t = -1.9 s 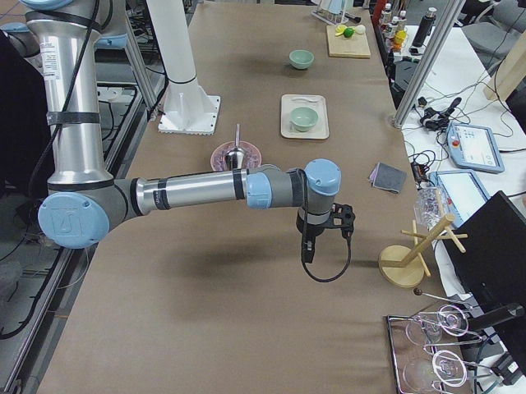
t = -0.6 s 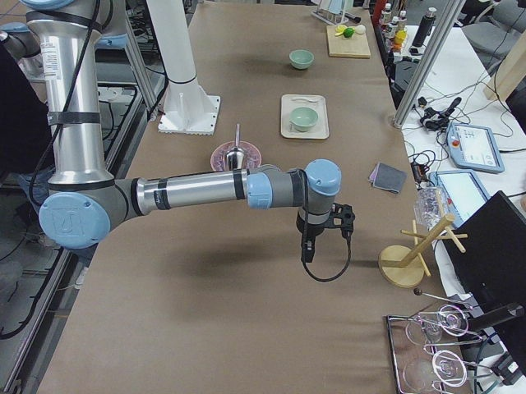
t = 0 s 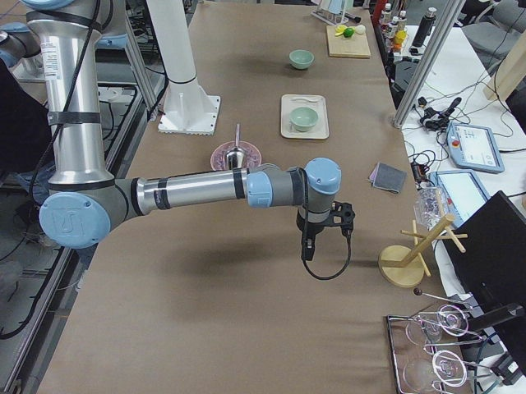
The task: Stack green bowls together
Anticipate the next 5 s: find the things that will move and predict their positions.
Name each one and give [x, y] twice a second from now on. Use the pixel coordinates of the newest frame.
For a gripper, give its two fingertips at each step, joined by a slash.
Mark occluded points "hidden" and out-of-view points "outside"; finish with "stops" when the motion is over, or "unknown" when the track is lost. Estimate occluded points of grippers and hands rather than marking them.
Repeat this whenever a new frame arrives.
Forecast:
green bowl: [302, 59] [302, 59] [302, 59] [302, 59] [302, 59] [300, 60] [303, 56] [315, 52] [318, 59] [320, 66] [322, 71]
robot's left gripper: outside outside/[310, 4] [316, 28]/[314, 35] [311, 43]/[309, 51] [308, 49]/[305, 57] [302, 55]/[301, 58] [302, 50]/[302, 50] [311, 48]/[312, 48] [316, 60]/[316, 61] [316, 66]/[316, 66] [316, 66]/[316, 66]
robot's right gripper: [306, 230]/[305, 257] [308, 227]/[308, 253] [310, 216]/[311, 241] [311, 210]/[313, 235] [312, 207]/[314, 231] [312, 205]/[314, 229] [316, 197]/[319, 220] [318, 173]/[321, 194] [314, 173]/[318, 191] [310, 188]/[315, 206] [308, 196]/[312, 208]

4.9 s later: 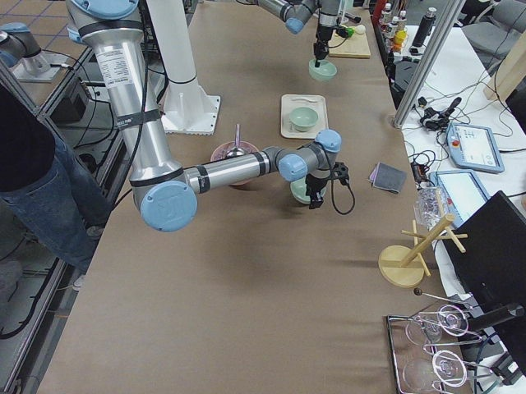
green bowl: [322, 71] [322, 71] [320, 75] [318, 86] [315, 96] [313, 101] [311, 105] [309, 108] [307, 111] [304, 117] [304, 117]
green bowl: [307, 188] [310, 183] [313, 176] [319, 168] [324, 161] [324, 161] [324, 161] [324, 161] [324, 161] [324, 160] [325, 157]
robot's left gripper: [316, 66]/[316, 66] [316, 66]/[316, 66] [315, 68]/[315, 68] [311, 76]/[312, 76] [310, 95]/[310, 95] [308, 103]/[308, 103] [306, 104]/[306, 104] [305, 105]/[305, 105] [303, 106]/[303, 106] [301, 104]/[304, 106] [300, 101]/[306, 104]
robot's right gripper: [308, 193]/[313, 209] [310, 199]/[311, 203] [317, 188]/[317, 189] [324, 178]/[324, 179] stops

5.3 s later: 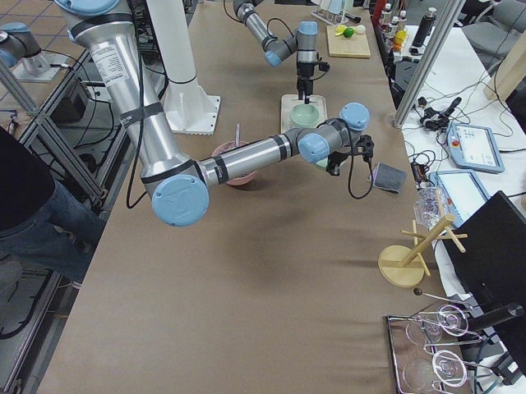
green bowl: [326, 154] [326, 129] [318, 119] [311, 112] [307, 112] stops
robot's left gripper: [301, 99]/[307, 103] [313, 77]/[320, 80] [321, 43]/[328, 44] [323, 33]/[329, 33] [322, 34]/[329, 34] [322, 34]/[329, 35] [322, 35]/[329, 35] [322, 35]/[329, 36] [322, 35]/[329, 36] [322, 35]/[329, 36] [327, 28]/[332, 30]
robot's right gripper: [329, 169]/[329, 170] [329, 144]/[329, 145] [319, 123]/[319, 124] [315, 122]/[316, 123] [311, 119]/[311, 120] [309, 117]/[310, 118] [308, 119]/[308, 119] [308, 118]/[308, 119] [308, 116]/[308, 122] [308, 108]/[310, 126] [316, 105]/[316, 124]

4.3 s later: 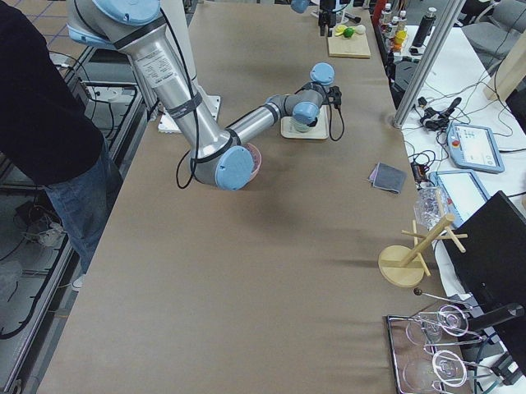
robot's left gripper: [322, 36]/[329, 36] [325, 32]/[331, 33] [327, 19]/[329, 22] [321, 4]/[321, 11] [309, 5]/[311, 12] [307, 0]/[309, 7] outside stops
robot's right gripper: [307, 111]/[309, 125] [312, 105]/[313, 123] [325, 115]/[323, 134] [329, 170]/[333, 189] [317, 227]/[322, 250] [313, 254]/[315, 281] [314, 250]/[314, 279] [312, 236]/[311, 264] stops

